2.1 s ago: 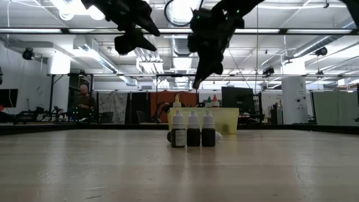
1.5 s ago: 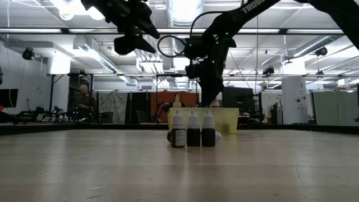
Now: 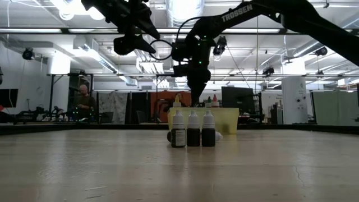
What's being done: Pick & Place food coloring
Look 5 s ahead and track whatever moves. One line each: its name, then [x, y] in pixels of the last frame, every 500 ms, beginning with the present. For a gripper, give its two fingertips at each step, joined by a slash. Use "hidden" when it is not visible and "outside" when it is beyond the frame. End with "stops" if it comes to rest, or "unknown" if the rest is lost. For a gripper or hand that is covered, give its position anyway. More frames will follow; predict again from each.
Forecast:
robot's left gripper: [154, 51]/[159, 40] [154, 51]/[159, 40] [154, 51]/[159, 40] [154, 51]/[159, 40] [154, 51]/[159, 40] [154, 51]/[159, 40] [154, 51]/[159, 40] [154, 51]/[159, 40] [154, 51]/[159, 40] [163, 31]/[164, 17] [165, 25]/[164, 9]
robot's right gripper: [193, 104]/[193, 104] [194, 108]/[194, 108] [192, 112]/[192, 112] [191, 118]/[191, 118] [194, 122]/[194, 122] [193, 123]/[193, 122] [194, 115]/[194, 115] [195, 84]/[195, 86] [203, 28]/[201, 33] outside outside/[234, 2]

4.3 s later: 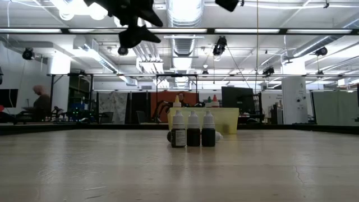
robot's left gripper: [159, 40]/[162, 28] [164, 27]/[164, 12] [165, 24]/[166, 8] [165, 29]/[166, 13] [152, 36]/[151, 21] [140, 35]/[139, 22] [125, 44]/[124, 33] [125, 46]/[124, 34] stops
robot's right gripper: outside/[220, 5] outside/[238, 2] outside/[232, 5] outside/[228, 7] [224, 14]/[218, 31] [219, 35]/[217, 58] [219, 69]/[215, 85] [216, 94]/[214, 103] [204, 111]/[201, 115] [212, 123]/[209, 124] [213, 128]/[210, 128]

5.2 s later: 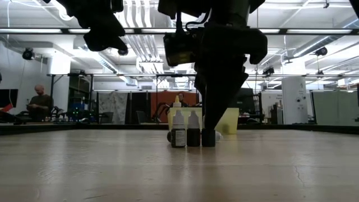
dark food coloring bottle with white cap: [208, 130] [212, 124] [217, 118] [213, 82] [201, 75] [202, 97] [200, 109] hidden hidden hidden hidden
robot's right gripper: [211, 128]/[208, 128] [209, 130]/[207, 130] [215, 128]/[213, 129] [211, 68]/[211, 71] [198, 73]/[200, 75] [201, 99]/[203, 100] [195, 116]/[197, 116] [196, 122]/[198, 122] [196, 121]/[198, 121] [196, 125]/[198, 124] [193, 124]/[198, 124]

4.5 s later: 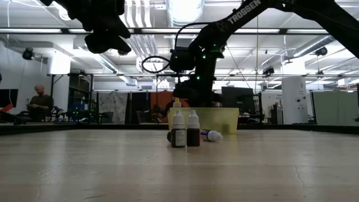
robot's left gripper: [129, 49]/[130, 39] [129, 49]/[130, 39] [129, 49]/[130, 38] [130, 49]/[130, 38] [130, 49]/[132, 39] [133, 46]/[134, 35] [141, 55]/[142, 43] [149, 77]/[155, 67] [160, 90]/[173, 82] [165, 104]/[182, 97] [160, 124]/[179, 122]
robot's right gripper: [196, 125]/[198, 124] [193, 124]/[198, 124] [193, 117]/[201, 118] [190, 75]/[197, 81] [195, 42]/[203, 53] [213, 54]/[223, 63] [220, 35]/[230, 48] [251, 16]/[256, 25] [265, 4]/[268, 13] [269, 22]/[270, 27] [268, 31]/[269, 33]

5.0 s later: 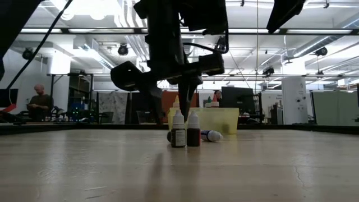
dark green food coloring bottle: [177, 136] [174, 136] [171, 136] [169, 136] [169, 136] [176, 102] hidden hidden hidden hidden hidden
robot's left gripper: [160, 124]/[179, 122] [158, 130]/[177, 129] [157, 133]/[176, 133] [156, 139]/[175, 140] [160, 140]/[168, 140] [170, 110]/[177, 109] [195, 29]/[200, 24] outside outside outside outside
robot's right gripper: [268, 31]/[269, 33] [266, 29]/[267, 32] [266, 29]/[267, 32] [265, 29]/[266, 31] [265, 28]/[266, 31] [265, 27]/[265, 30] outside/[247, 3] outside outside outside outside

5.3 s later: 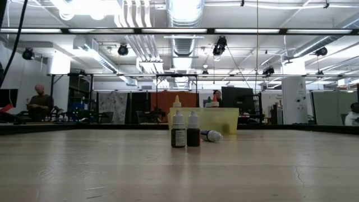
dark green food coloring bottle: hidden hidden hidden hidden hidden [220, 23] [214, 57] [202, 88] [197, 103] hidden hidden
robot's left gripper: outside outside outside outside [189, 9]/outside [180, 12]/outside [151, 33]/[156, 23] [154, 31]/[159, 21] stops
robot's right gripper: outside outside outside outside outside [222, 22]/[221, 25] [214, 56]/[213, 58] [201, 87]/[201, 87] [195, 103]/[195, 104] [195, 113]/[196, 113] [197, 120]/[198, 120]

